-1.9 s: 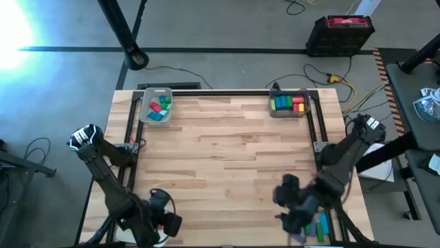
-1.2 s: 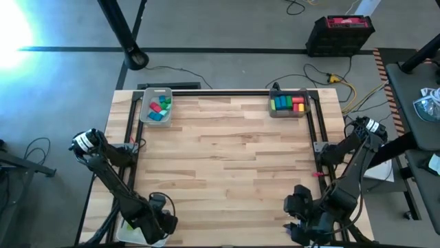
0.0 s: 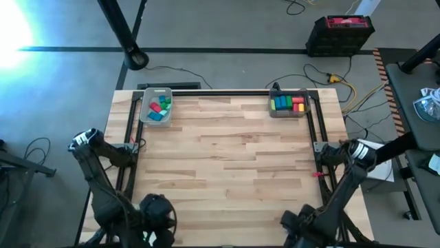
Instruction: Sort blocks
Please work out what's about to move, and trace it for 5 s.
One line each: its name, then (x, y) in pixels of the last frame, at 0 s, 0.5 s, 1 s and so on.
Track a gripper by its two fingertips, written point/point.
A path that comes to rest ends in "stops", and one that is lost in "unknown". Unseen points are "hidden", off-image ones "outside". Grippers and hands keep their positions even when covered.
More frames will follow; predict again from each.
thin purple block: hidden hidden hidden hidden (232, 223) (232, 210) (227, 198) (213, 189) (197, 180) hidden hidden
left gripper: (169, 215)/(166, 229) (176, 210)/(179, 221) (178, 212)/(181, 224) (186, 215)/(188, 226) (207, 214)/(208, 228) (226, 200)/(227, 218) (228, 195)/(232, 211) (214, 190)/(217, 201) (196, 185)/(198, 191) (171, 209)/(168, 213) (163, 221)/(156, 222)
right gripper: (291, 240)/(297, 229) (294, 240)/(299, 232) (292, 239)/(297, 233) (267, 232)/(269, 226) (234, 223)/(236, 217) (228, 209)/(229, 202) (224, 198)/(225, 191) (227, 189)/(229, 178) (232, 180)/(235, 165) (249, 157)/(252, 139) (262, 144)/(265, 126)

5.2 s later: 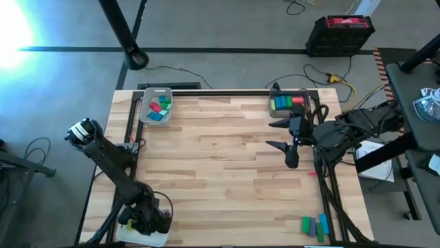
left gripper: (164, 223)/(157, 223) (164, 224)/(157, 223) (166, 219)/(157, 220) (184, 198)/(190, 214) (219, 201)/(221, 219) (218, 203)/(220, 221) (216, 201)/(218, 219) (210, 192)/(212, 212) (204, 184)/(206, 204) (209, 184)/(213, 202) (214, 185)/(221, 200)
right gripper: (265, 142)/(268, 125) (265, 140)/(268, 122) (259, 153)/(265, 138) (270, 187)/(277, 175) (297, 222)/(309, 220) (299, 225)/(310, 223) (298, 225)/(308, 223) (293, 221)/(302, 220) (288, 218)/(296, 217) (284, 179)/(293, 178) (281, 141)/(289, 139)

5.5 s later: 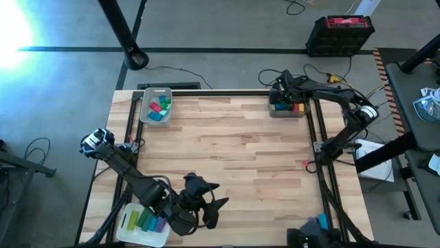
left gripper: (219, 185)/(229, 198) (219, 190)/(226, 205) (219, 194)/(224, 212) (219, 198)/(222, 218) (221, 198)/(223, 218) (223, 196)/(226, 215) (226, 193)/(230, 212) (229, 194)/(233, 213) (230, 194)/(234, 212) (230, 196)/(233, 215) (227, 191)/(230, 211)
right gripper: (277, 102)/(285, 101) (279, 134)/(288, 129) (280, 167)/(290, 157) (285, 198)/(295, 186) (298, 222)/(311, 218) (303, 227)/(315, 225) (305, 228)/(316, 226) (306, 227)/(316, 227) (291, 221)/(302, 219) (305, 227)/(316, 226) (305, 227)/(313, 226)

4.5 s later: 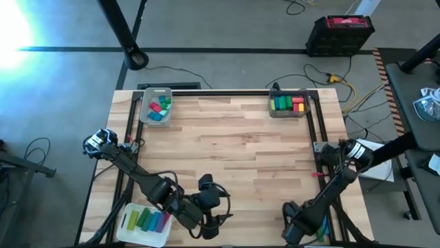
thick purple block: hidden hidden hidden hidden hidden (208, 180) (206, 176) (206, 178) (175, 191) (166, 206) (160, 215)
left gripper: (230, 196)/(233, 215) (227, 191)/(230, 211) (219, 189)/(221, 209) (209, 190)/(209, 210) (209, 186)/(210, 206) (209, 183)/(211, 200) (208, 178)/(210, 186) (211, 180)/(211, 185) (173, 189)/(174, 194) (166, 206)/(162, 208) (162, 216)/(155, 216)
right gripper: (305, 227)/(316, 226) (305, 227)/(313, 226) (290, 221)/(296, 218) (256, 208)/(260, 202) (229, 195)/(230, 189) (206, 184)/(206, 178) (203, 180)/(203, 174) (204, 183)/(205, 176) (212, 172)/(217, 158) (228, 155)/(234, 141) (238, 147)/(245, 133)

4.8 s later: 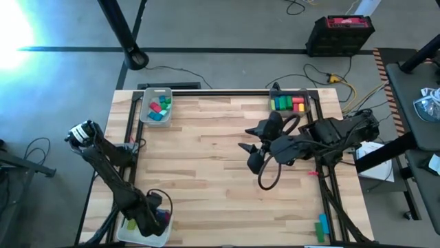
thick purple block: (160, 216) (159, 213) (159, 212) (158, 212) (158, 213) (160, 213) (164, 214) hidden (185, 227) stops
white plastic bin: (144, 225) (144, 223) (144, 223) (144, 223) (144, 223) (146, 223) (149, 223) (159, 226) (174, 231) stops
red block: (165, 220) (164, 216) (164, 214) (164, 215) (164, 215) (165, 215) (169, 217) (178, 222) (192, 230) stops
right gripper: (238, 144)/(245, 131) (237, 150)/(246, 137) (239, 163)/(248, 149) (246, 185)/(253, 171) (253, 207)/(258, 193) (256, 219)/(260, 206) (254, 217)/(257, 203) (257, 216)/(259, 203) (268, 220)/(269, 206) (279, 224)/(282, 212) (292, 225)/(299, 217)

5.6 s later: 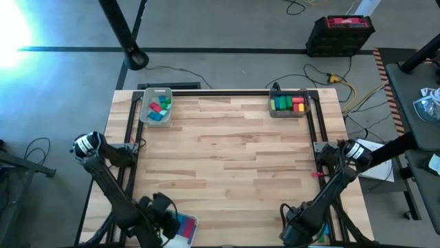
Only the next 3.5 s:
thin purple block: (184, 227) (176, 223) (173, 222) (173, 222) hidden hidden (172, 222) hidden
thick purple block: (183, 225) (174, 222) (170, 220) (170, 220) hidden hidden (170, 220) hidden
long dark green block: (320, 232) hidden hidden hidden hidden (297, 220) stops
blue block: (324, 223) (324, 223) (320, 221) (316, 218) hidden hidden (301, 210) hidden
white plastic bin: (170, 229) (161, 226) (157, 225) stops
red block: (189, 228) (180, 224) (177, 222) (177, 222) hidden hidden (177, 222) hidden
left gripper: (165, 218)/(157, 218) (153, 216)/(146, 216) (158, 208)/(156, 210) (173, 196)/(177, 201) (176, 195)/(180, 200) (177, 198)/(181, 203) (175, 204)/(178, 210) (189, 223)/(191, 231)
right gripper: (307, 227)/(320, 223) (313, 229)/(325, 225) (312, 226)/(324, 223) (301, 219)/(313, 216) (294, 216)/(306, 212) (293, 214)/(305, 210) stops

